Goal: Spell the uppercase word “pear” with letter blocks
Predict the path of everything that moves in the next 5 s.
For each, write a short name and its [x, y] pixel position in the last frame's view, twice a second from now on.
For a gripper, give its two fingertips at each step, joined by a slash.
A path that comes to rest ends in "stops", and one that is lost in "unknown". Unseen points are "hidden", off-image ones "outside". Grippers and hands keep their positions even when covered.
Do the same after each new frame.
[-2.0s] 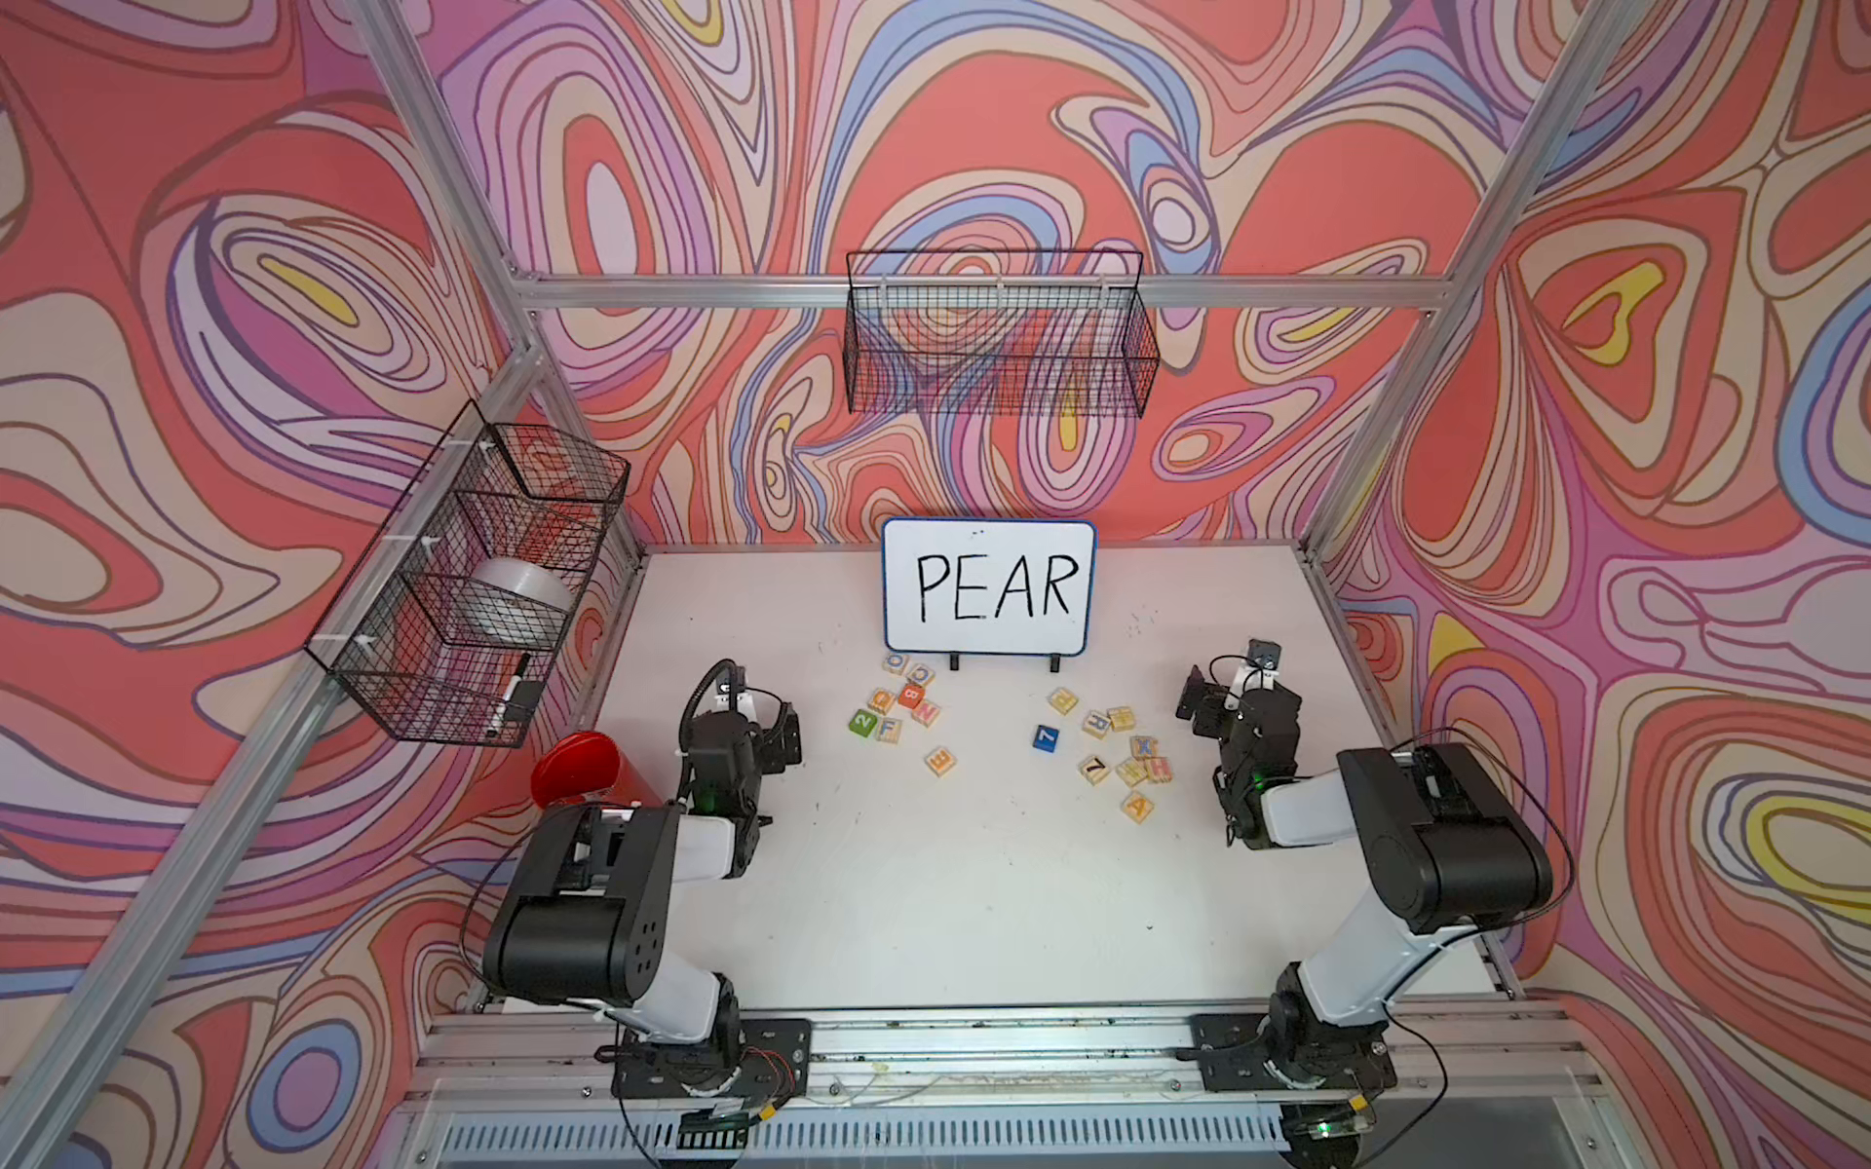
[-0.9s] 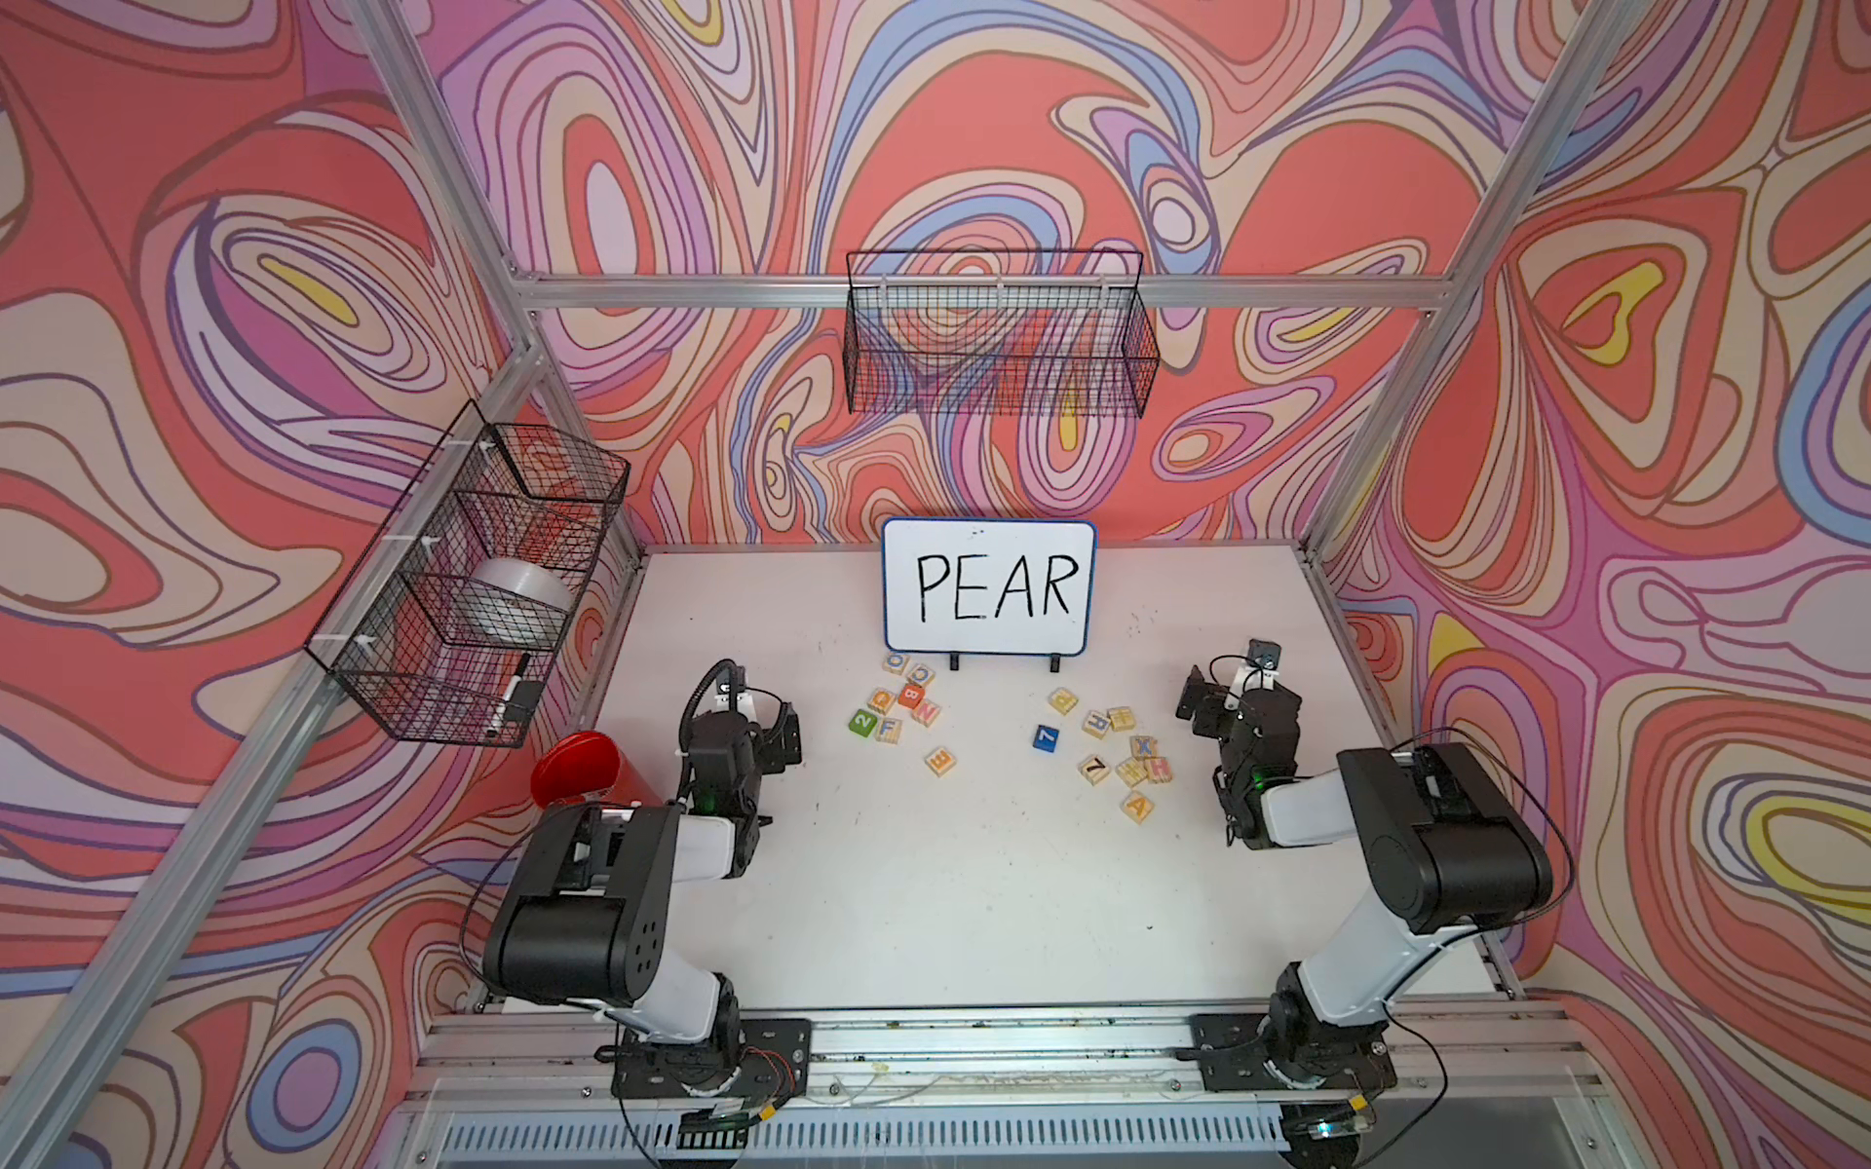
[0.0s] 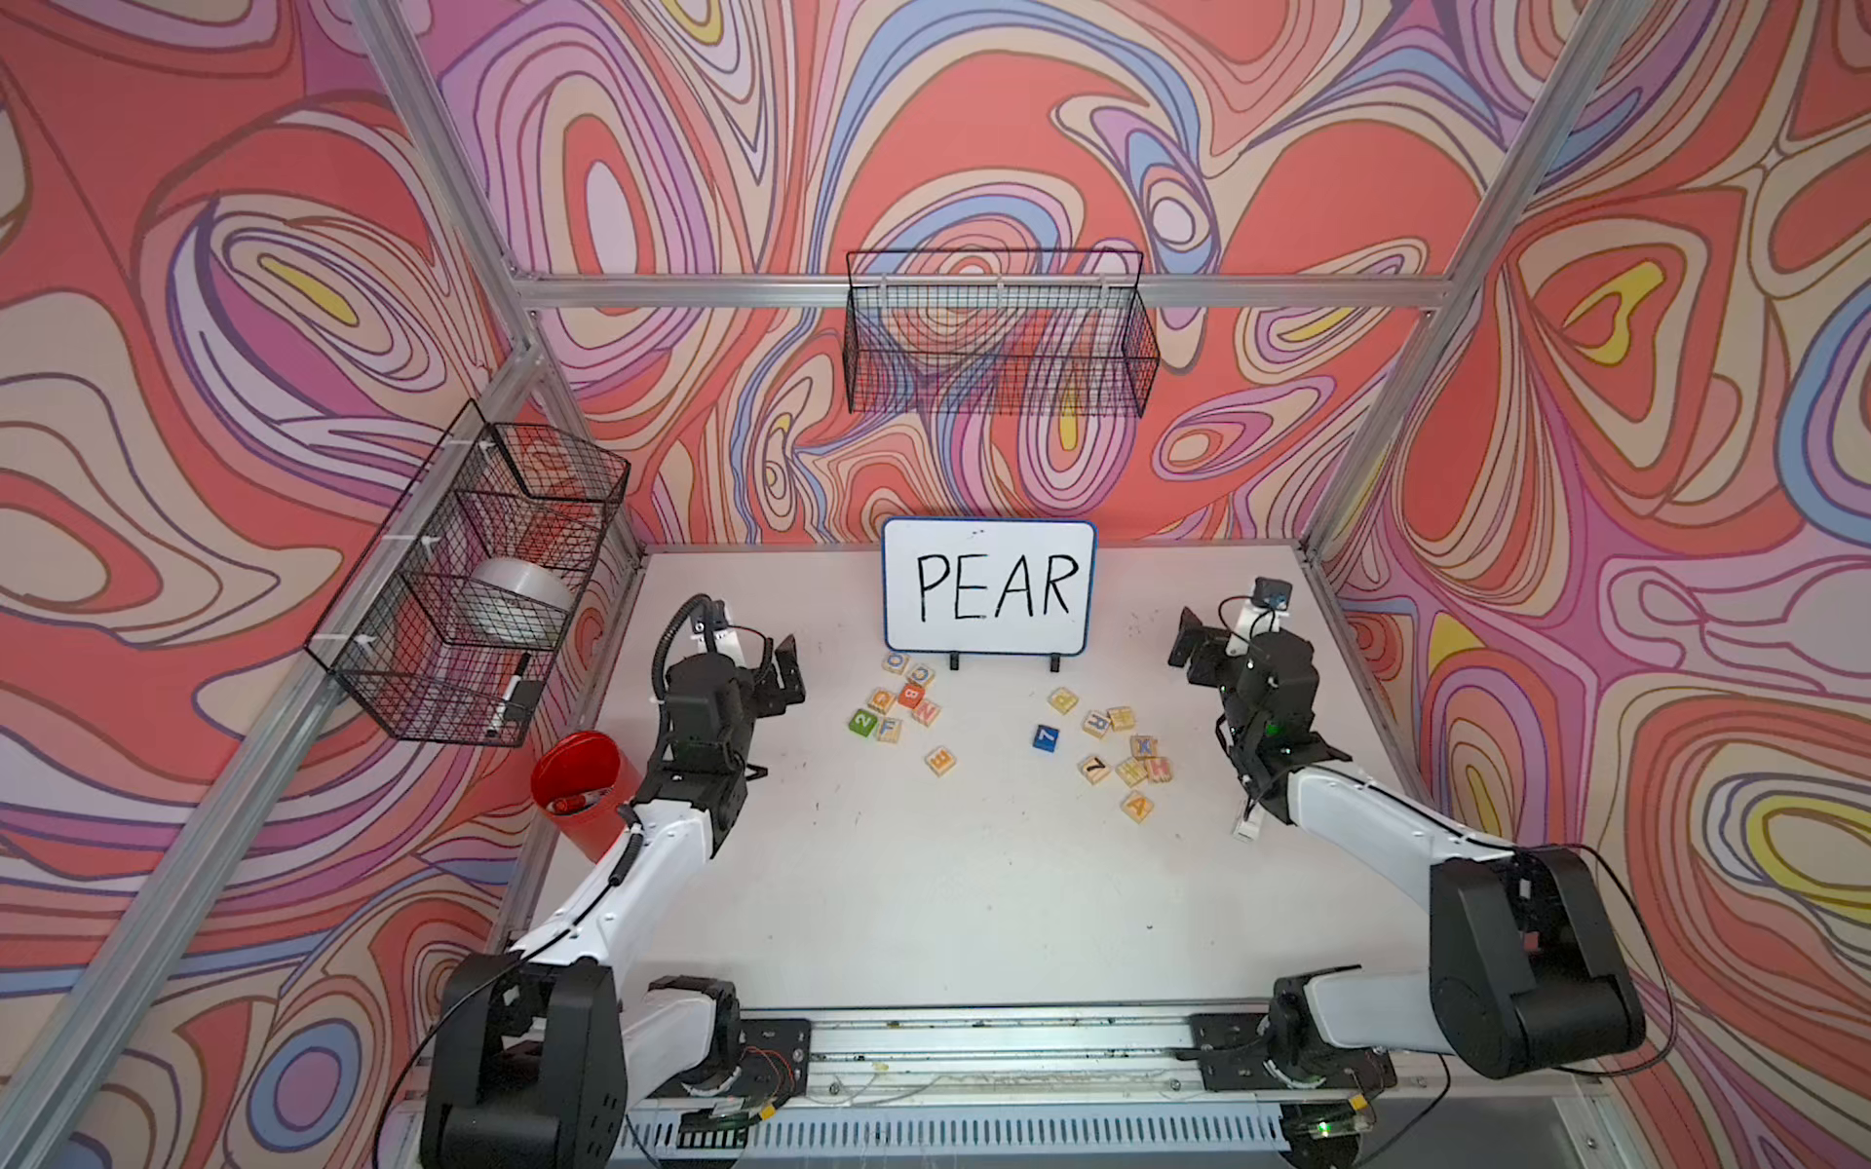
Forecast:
robot's left gripper: [713, 653]/[789, 643] [849, 732]/[911, 706] [869, 738]/[929, 709] [836, 720]/[906, 698] [817, 748]/[872, 719] [846, 719]/[903, 700] [934, 688]/[1000, 693] [883, 683]/[955, 689] [863, 681]/[937, 685] [851, 683]/[927, 686] [837, 691]/[914, 695]
robot's right gripper: [1183, 612]/[1255, 622] [1013, 660]/[1069, 674] [1000, 668]/[1052, 696] [1037, 627]/[1107, 647] [1065, 636]/[1138, 655] [1131, 649]/[1196, 681] [1101, 673]/[1160, 694] [1057, 691]/[1099, 684] [1052, 705]/[1084, 696] [1052, 708]/[1070, 704] [1030, 694]/[1050, 698]

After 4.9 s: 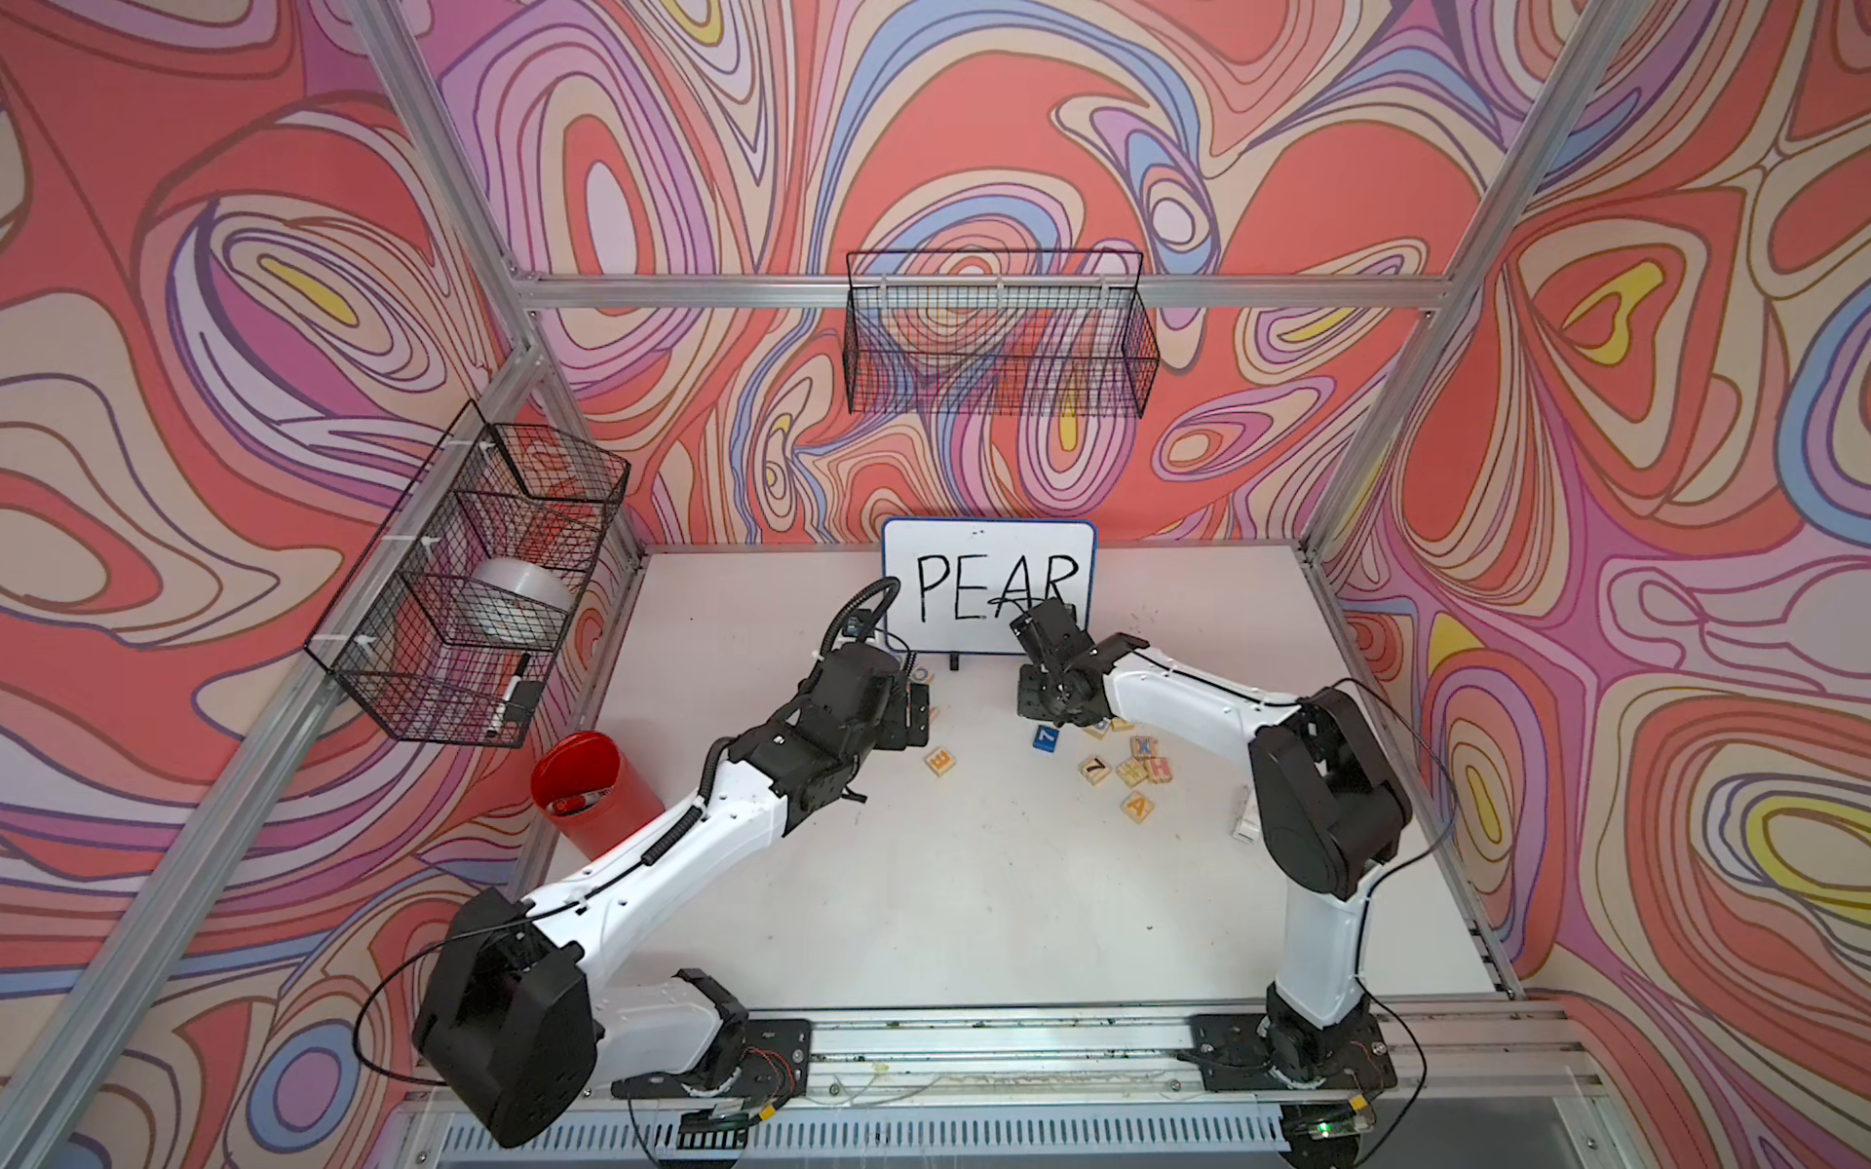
robot's left gripper: [843, 688]/[919, 693] [822, 699]/[900, 696] [788, 738]/[867, 729] [771, 747]/[852, 735] [765, 746]/[846, 733] [761, 746]/[843, 732] stops
robot's right gripper: [1035, 699]/[1055, 700] [992, 763]/[1012, 769] [979, 808]/[999, 814] [968, 814]/[996, 821] [940, 809]/[967, 813] [960, 794]/[996, 797] [956, 796]/[992, 797] [965, 801]/[985, 802] [937, 829]/[958, 830] [923, 831]/[953, 833] [923, 798]/[965, 802]

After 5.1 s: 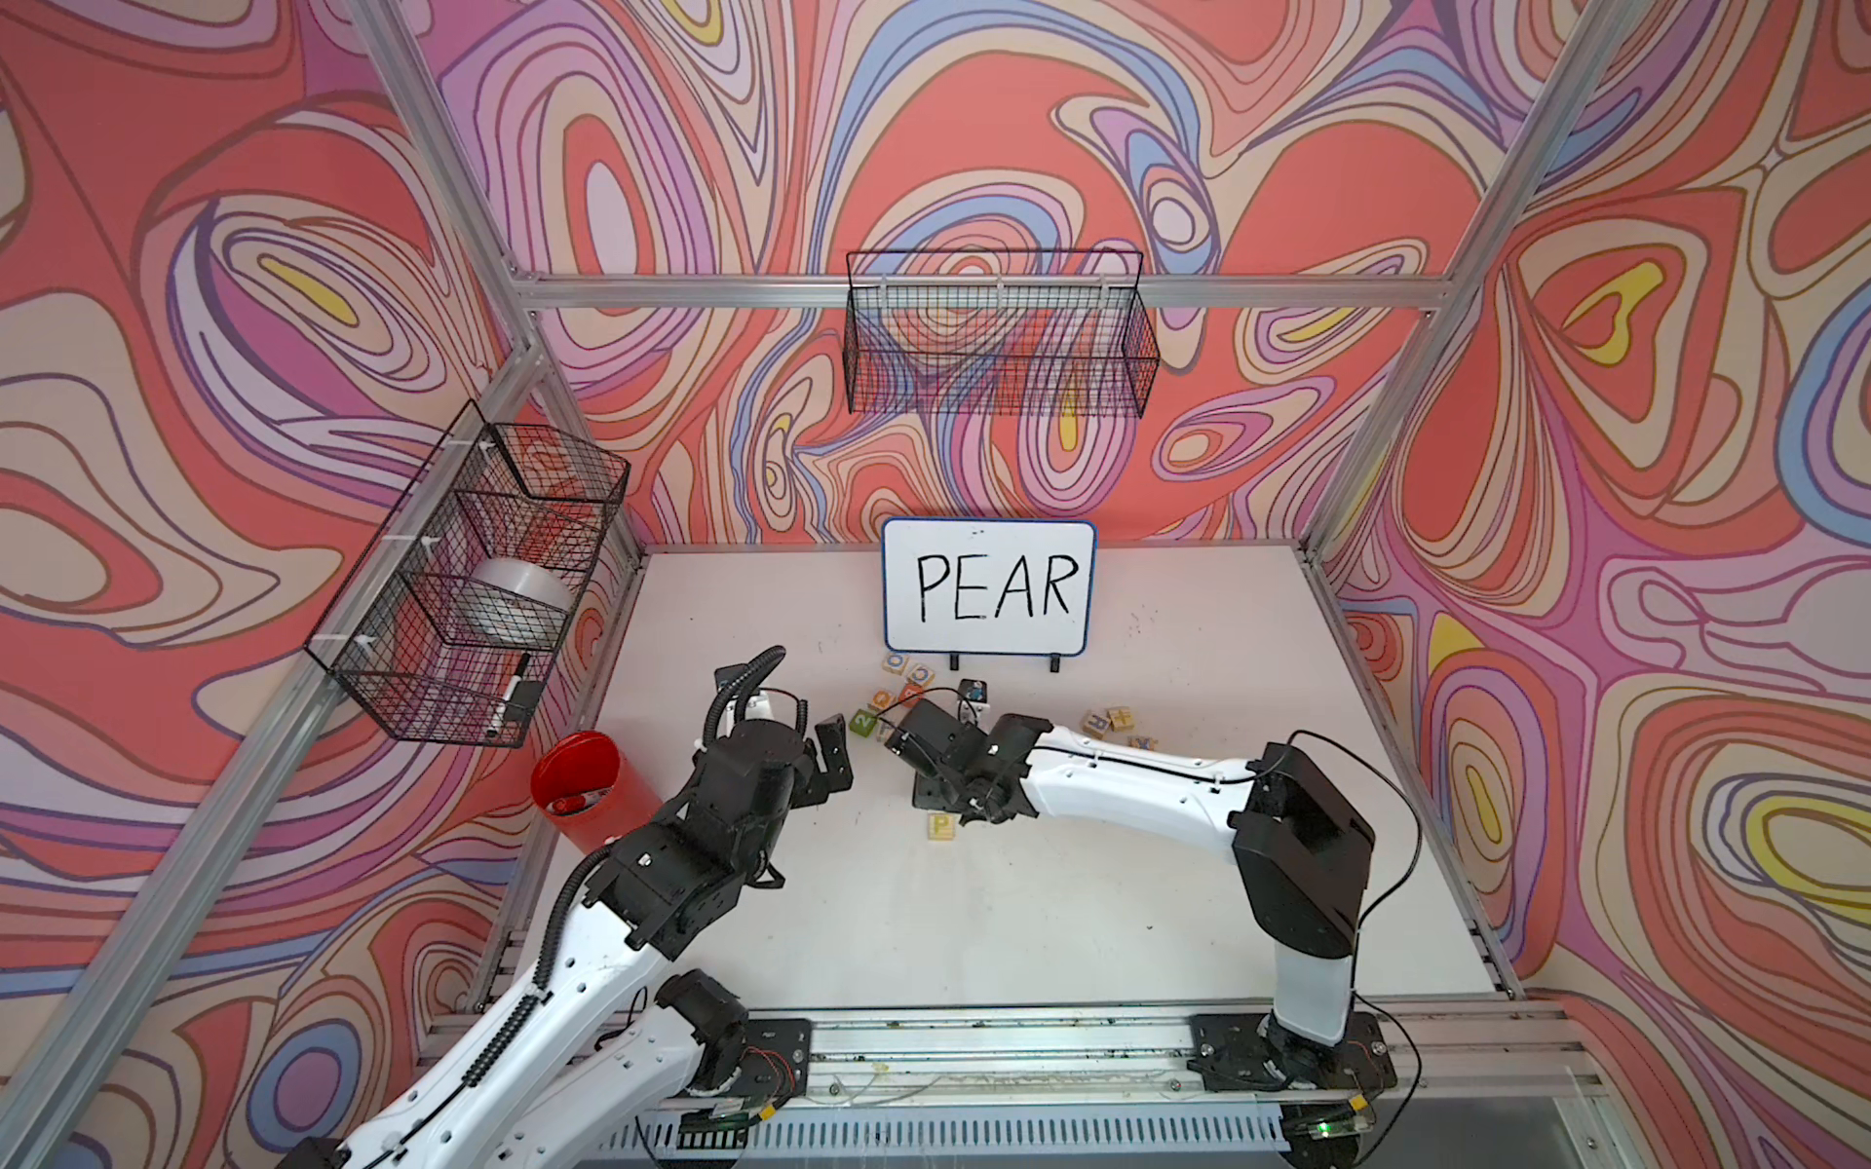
robot's left gripper: [752, 738]/[835, 722] [798, 675]/[882, 673] [828, 630]/[904, 627] [793, 681]/[863, 659] [820, 716]/[889, 699] [896, 739]/[960, 726] [906, 755]/[956, 735] [919, 767]/[958, 750] [927, 766]/[955, 752] [932, 768]/[951, 760] [965, 768]/[983, 770]
robot's right gripper: [926, 781]/[971, 785] [1038, 696]/[1080, 711] [1041, 678]/[1080, 689] [957, 684]/[994, 690] [956, 684]/[994, 690] [1060, 636]/[1104, 649] [1100, 632]/[1166, 649] [1116, 637]/[1183, 655] [1126, 641]/[1194, 661] [1134, 648]/[1202, 670] [1150, 651]/[1219, 675]

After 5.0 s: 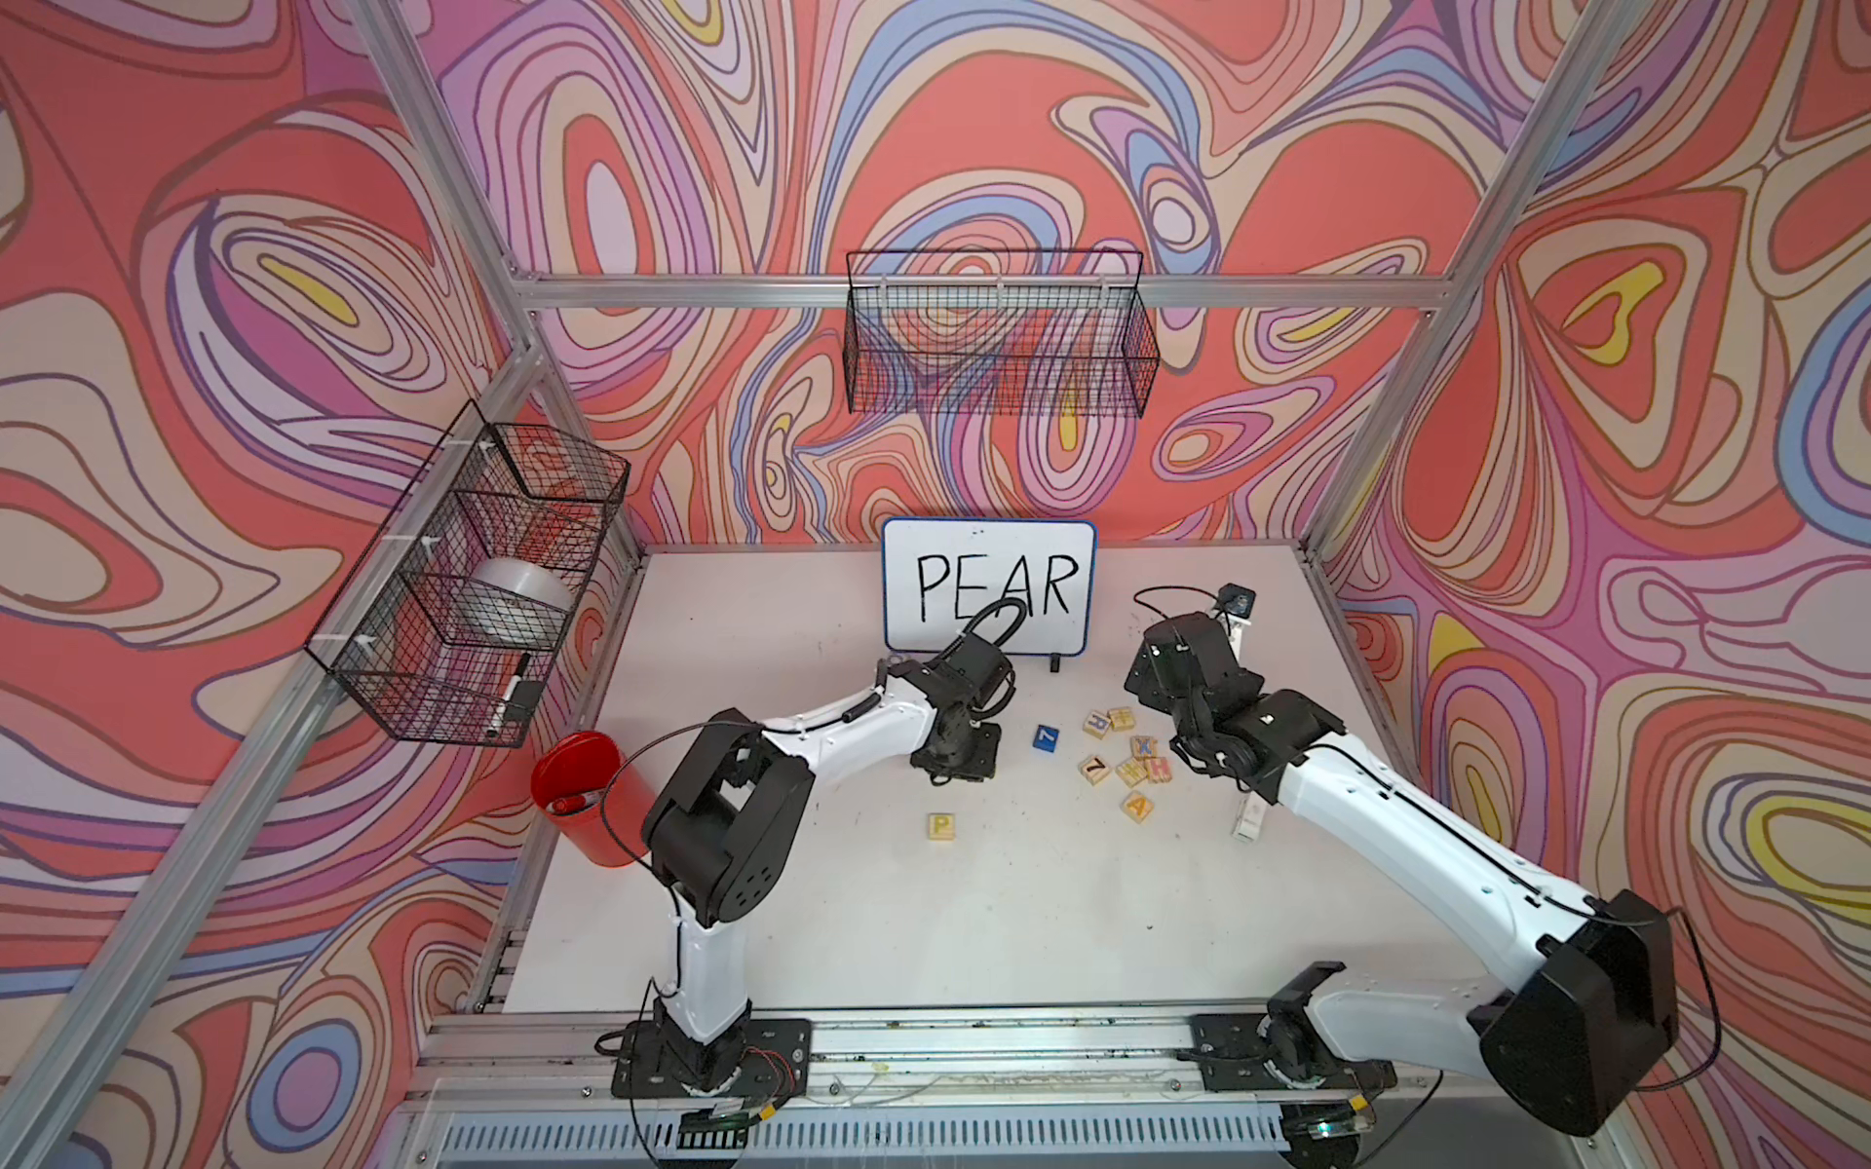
robot's left gripper: [964, 768]/[983, 770] [1028, 830]/[1041, 845] [1012, 827]/[1030, 856] [994, 823]/[1016, 856] [985, 813]/[1011, 843] [933, 755]/[1001, 797] [828, 759]/[906, 768] [805, 764]/[885, 765] [801, 769]/[881, 769] stops
robot's right gripper: [1150, 651]/[1219, 675] [1197, 661]/[1268, 692] [1205, 672]/[1275, 706] [1193, 675]/[1262, 708] [1180, 679]/[1247, 709] [1060, 728]/[1122, 745] [998, 767]/[1050, 776] [996, 821]/[1041, 823] [1000, 828]/[1028, 828] [999, 830]/[1021, 830] [961, 818]/[982, 818]

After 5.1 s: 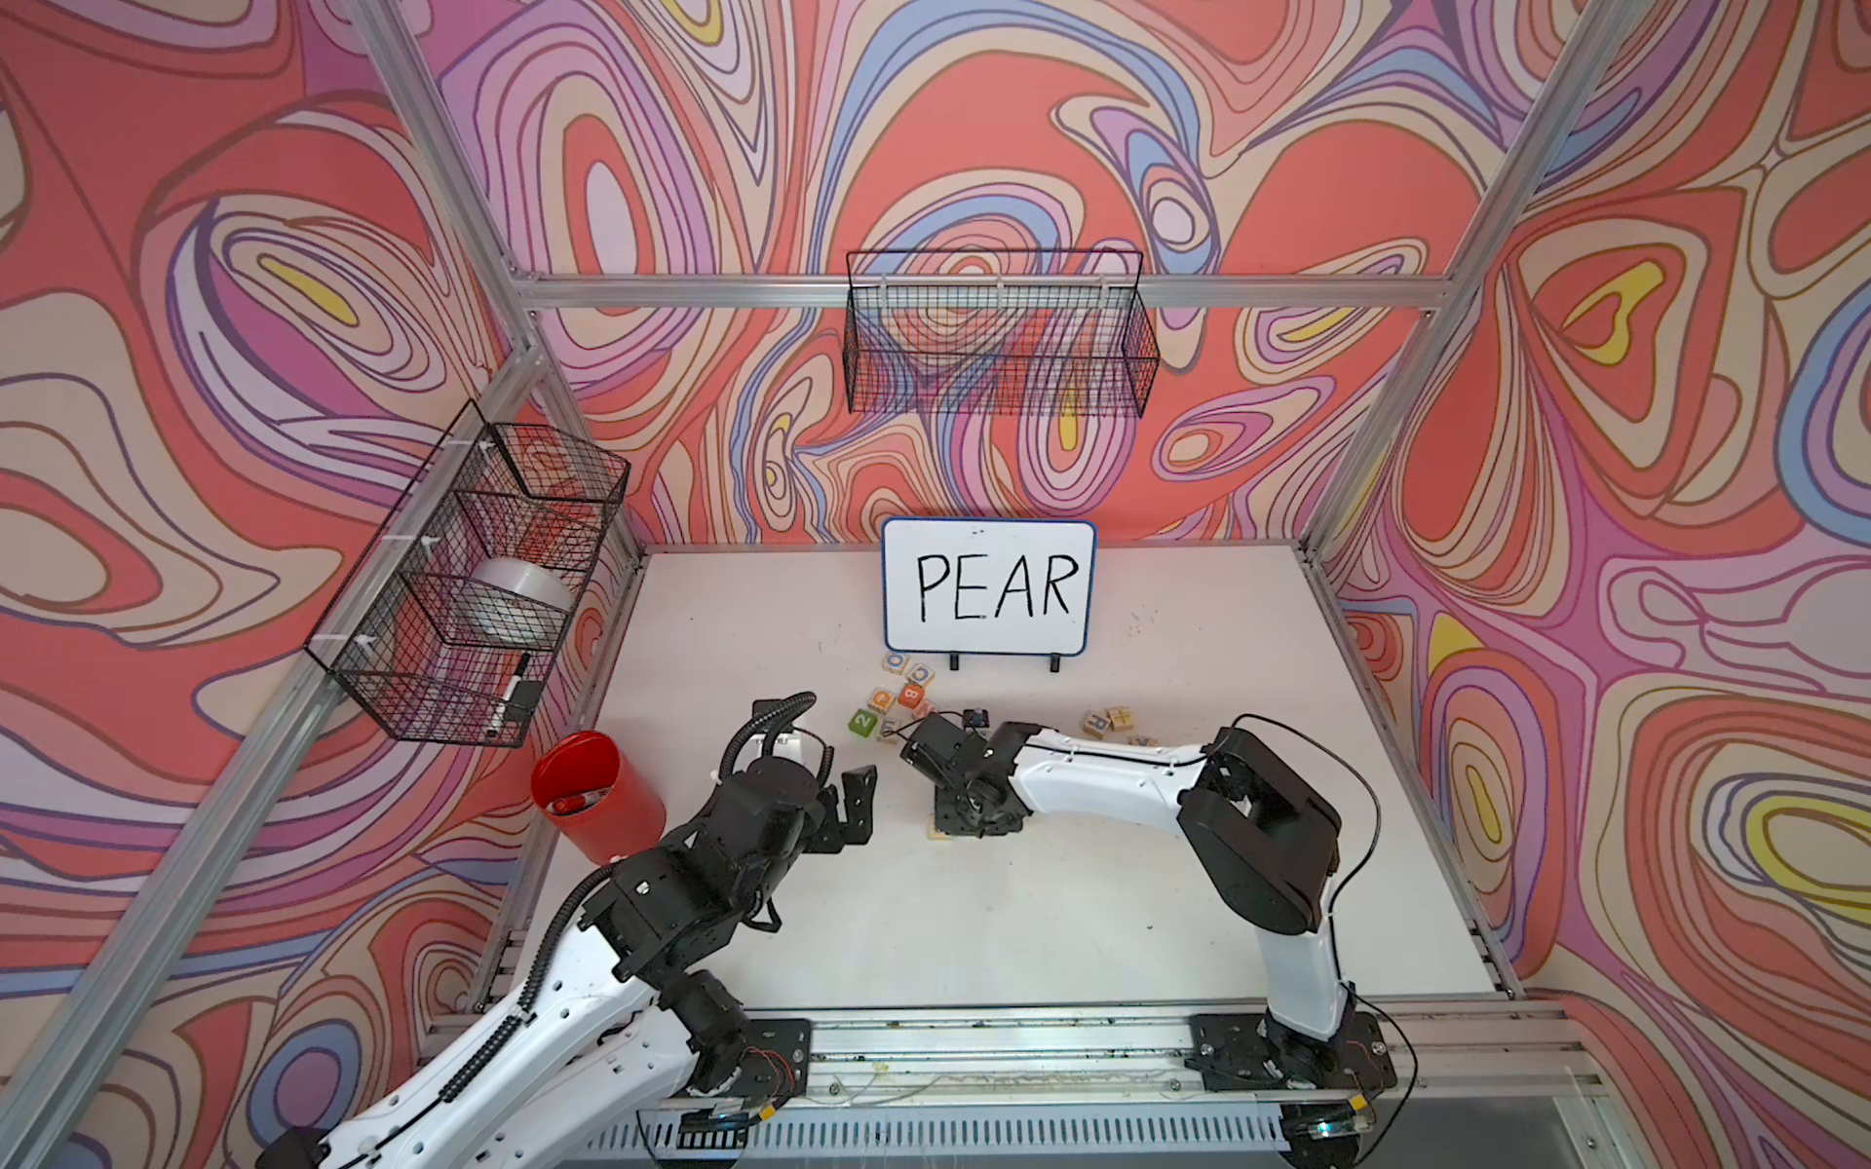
robot's left gripper: [786, 773]/[867, 772] [782, 772]/[863, 771] [779, 772]/[861, 771] [781, 773]/[862, 771] [828, 751]/[907, 754] [947, 702]/[1016, 716] [992, 680]/[1058, 700] [990, 682]/[1056, 704] [981, 687]/[1047, 708] [918, 713]/[991, 727] [793, 739]/[872, 728]
robot's right gripper: [956, 817]/[977, 817] [954, 821]/[977, 821] [950, 819]/[983, 818] [976, 792]/[1019, 792] [1054, 748]/[1098, 758] [1120, 771]/[1177, 797] [1121, 787]/[1171, 815] [1121, 793]/[1156, 814] [1132, 798]/[1150, 810] [1056, 785]/[1077, 791] [999, 804]/[1020, 803]

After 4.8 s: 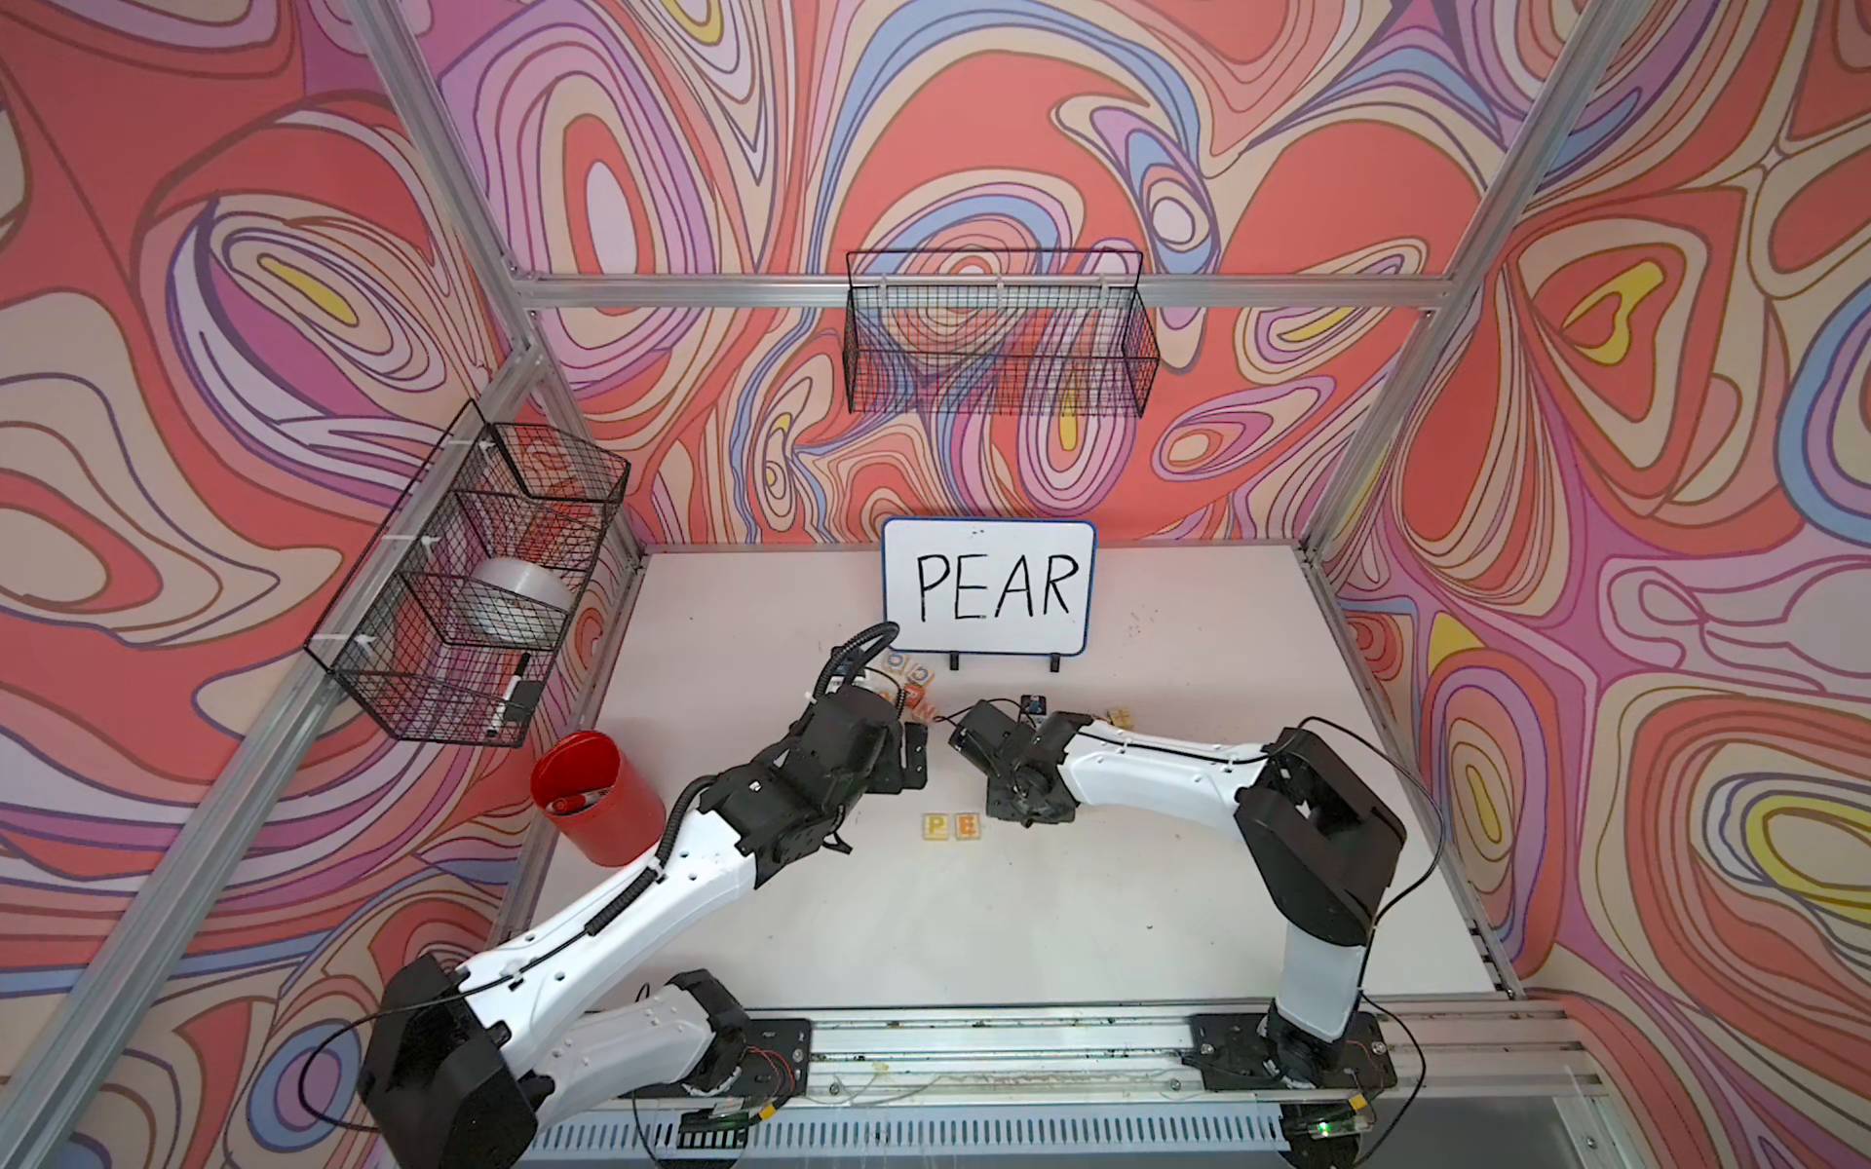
robot's left gripper: [840, 730]/[919, 732] [762, 754]/[841, 733] [758, 755]/[836, 732] [755, 755]/[834, 731] [757, 755]/[835, 732] [766, 745]/[843, 722] [826, 719]/[898, 702] [846, 701]/[917, 689] stops
robot's right gripper: [1014, 800]/[1035, 801] [990, 810]/[1011, 808] [986, 816]/[1006, 814] [982, 816]/[1006, 814] [977, 815]/[1009, 812] [977, 781]/[1017, 781] [1055, 722]/[1090, 747] [1067, 708]/[1099, 737] [1073, 703]/[1103, 732] [1064, 685]/[1092, 702] [1066, 693]/[1085, 699]

